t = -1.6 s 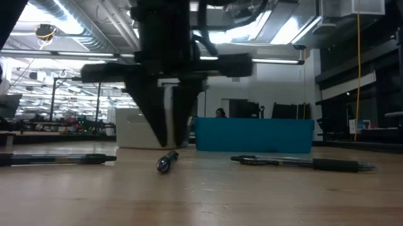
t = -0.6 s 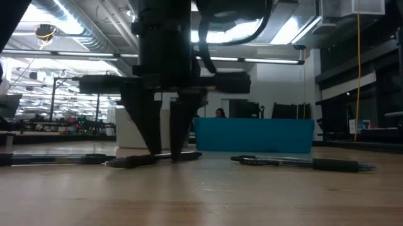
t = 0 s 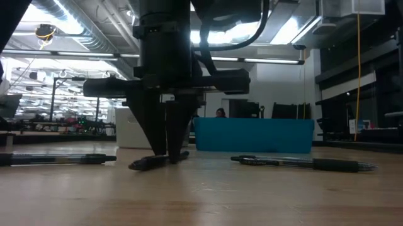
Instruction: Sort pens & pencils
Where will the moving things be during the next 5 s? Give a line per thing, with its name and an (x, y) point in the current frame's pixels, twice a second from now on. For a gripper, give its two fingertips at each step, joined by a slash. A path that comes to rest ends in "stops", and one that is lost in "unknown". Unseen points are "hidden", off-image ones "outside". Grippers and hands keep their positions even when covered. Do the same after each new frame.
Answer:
black retractable pen: (161, 161) (156, 109) (159, 79) (167, 74) (155, 77) (149, 87) hidden hidden hidden hidden hidden
robot's left gripper: (160, 171)/(167, 172) (156, 146)/(158, 146) (160, 63)/(162, 63) (175, 82)/(177, 82) (136, 74)/(137, 74) (150, 103)/(151, 103) (154, 125)/(155, 125) (156, 125)/(160, 125) (163, 113)/(168, 113) (140, 60)/(144, 59) (59, 91)/(59, 89)

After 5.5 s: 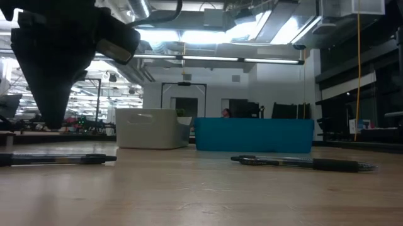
black retractable pen: (45, 159) (45, 159) (45, 159) (46, 159) (46, 159) (45, 158) (50, 141) (64, 106) (79, 70) (105, 83) (131, 97)
robot's left gripper: (55, 127)/(54, 126) (56, 126)/(55, 125) (29, 151)/(28, 150) (34, 151)/(32, 151) (28, 166)/(26, 167) (28, 164)/(26, 165) (30, 162)/(29, 163) (37, 161)/(37, 161) (82, 78)/(82, 77) (131, 79)/(133, 80) (154, 95)/(155, 95)

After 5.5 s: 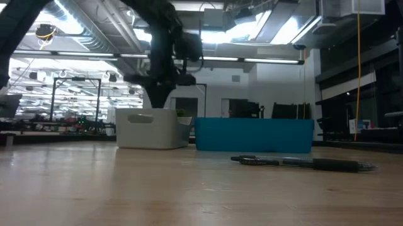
robot's left gripper: (157, 113)/(158, 113) (160, 127)/(162, 127) (153, 123)/(159, 123) (168, 88)/(172, 88) (176, 106)/(178, 106) (186, 109)/(183, 109) (226, 126)/(223, 126) (228, 131)/(224, 132) (250, 111)/(245, 111) (267, 108)/(264, 108) (273, 122)/(271, 122)

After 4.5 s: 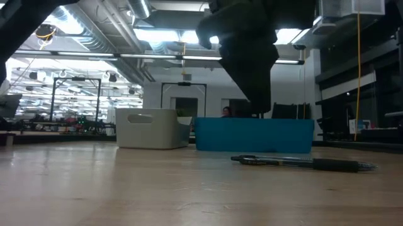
robot's left gripper: (267, 108)/(264, 108) (273, 122)/(271, 122) (273, 142)/(270, 143) (277, 142)/(274, 143) (277, 161)/(274, 161) (276, 161)/(273, 162) (274, 160)/(273, 160) (266, 161)/(266, 161) (269, 161)/(269, 161) (273, 163)/(272, 163) (273, 162)/(272, 162)

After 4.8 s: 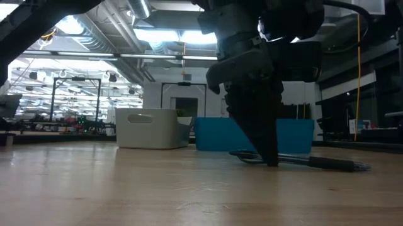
black retractable pen: (299, 161) (298, 161) (289, 132) (280, 104) (258, 98) (229, 92) (197, 82) (173, 87) (155, 102) (149, 114) (148, 120)
robot's left gripper: (273, 162)/(272, 163) (272, 162)/(272, 162) (256, 147)/(255, 148) (262, 100)/(262, 100) (245, 100)/(245, 100) (223, 70)/(223, 70) (194, 56)/(195, 56) (158, 84)/(159, 84) (146, 103)/(147, 103) (149, 116)/(150, 116) (150, 122)/(152, 122)

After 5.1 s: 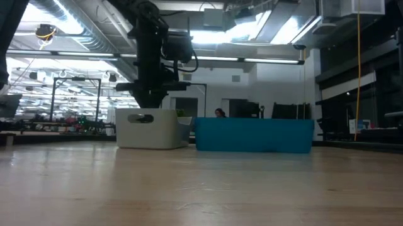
robot's left gripper: (150, 122)/(152, 122) (144, 122)/(145, 122) (144, 122)/(145, 122) (147, 121)/(152, 122) (170, 68)/(175, 68) (156, 0)/outside outside outside (83, 14)/(86, 11) (66, 43)/(69, 40) (76, 54)/(79, 52)

